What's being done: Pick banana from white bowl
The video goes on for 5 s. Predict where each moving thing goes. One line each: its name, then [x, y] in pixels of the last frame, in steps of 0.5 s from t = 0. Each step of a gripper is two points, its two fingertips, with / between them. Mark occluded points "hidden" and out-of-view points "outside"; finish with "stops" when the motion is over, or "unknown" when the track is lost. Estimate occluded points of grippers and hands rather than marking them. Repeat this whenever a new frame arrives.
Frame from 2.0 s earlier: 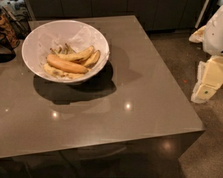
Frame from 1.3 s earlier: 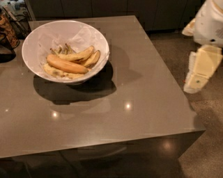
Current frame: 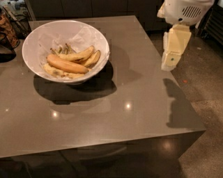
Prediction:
robot gripper: [166, 70]/[158, 15] [150, 57]/[143, 4] [139, 49]/[132, 0] [128, 43]/[120, 0] [110, 35]/[101, 0] [105, 35]/[95, 0] [98, 37]/[88, 0] [93, 38]/[82, 6] [90, 39]/[80, 10] [89, 43]/[79, 17] [89, 47]/[80, 23]

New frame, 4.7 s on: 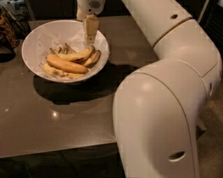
robot gripper: [89, 44]/[80, 19] [88, 48]/[80, 25] [87, 51]/[79, 30] [86, 54]/[78, 34] [84, 58]/[76, 38] [85, 60]/[78, 41] [85, 62]/[79, 44] [86, 63]/[80, 46] [85, 64]/[79, 47] [84, 61]/[79, 51] [83, 60]/[79, 51]

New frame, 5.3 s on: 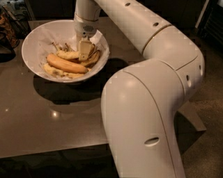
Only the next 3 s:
yellow spotted banana: [74, 54] [72, 48] [68, 42] [69, 45] [71, 55] [72, 65] [72, 76]
robot gripper: [83, 60]/[79, 50] [82, 55]/[78, 44] [80, 49]/[75, 37] [82, 53]/[77, 40] [86, 66]/[81, 50] [87, 78]/[83, 60] [88, 90]/[85, 70]

